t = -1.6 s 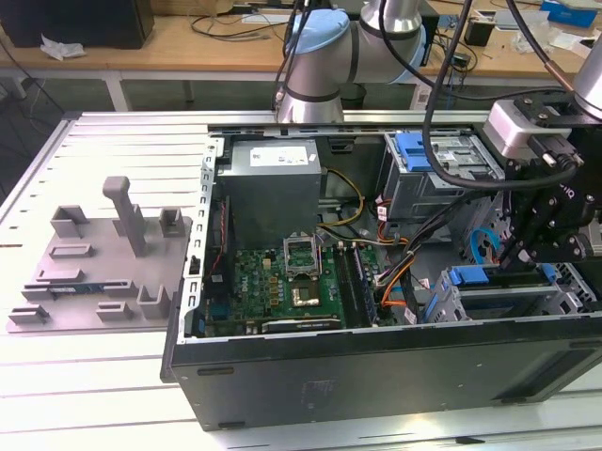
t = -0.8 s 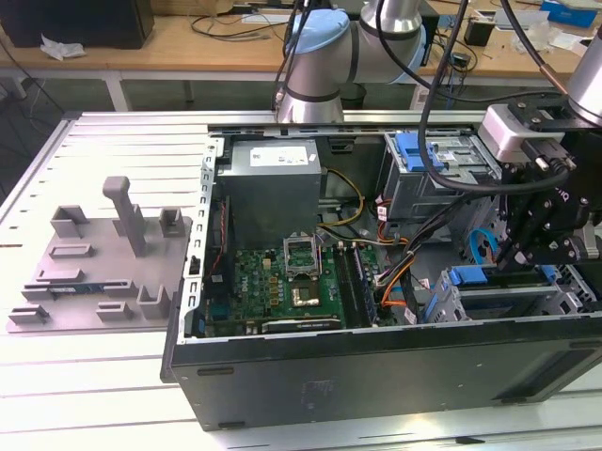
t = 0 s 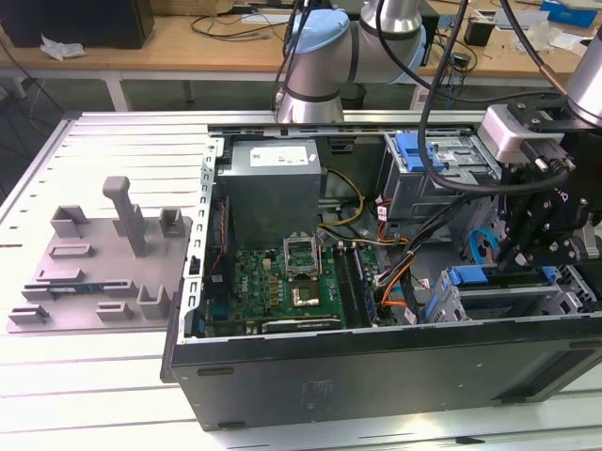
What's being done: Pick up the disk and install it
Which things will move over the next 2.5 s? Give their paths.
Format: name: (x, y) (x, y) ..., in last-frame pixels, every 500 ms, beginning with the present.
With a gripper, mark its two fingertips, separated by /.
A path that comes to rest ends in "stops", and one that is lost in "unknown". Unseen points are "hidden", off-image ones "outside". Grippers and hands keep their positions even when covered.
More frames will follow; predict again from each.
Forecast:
gripper: (506, 261)/(510, 267) (507, 255)/(514, 266) (514, 246)/(520, 256) (514, 238)/(520, 247) (499, 240)/(499, 241) (498, 240)/(499, 241)

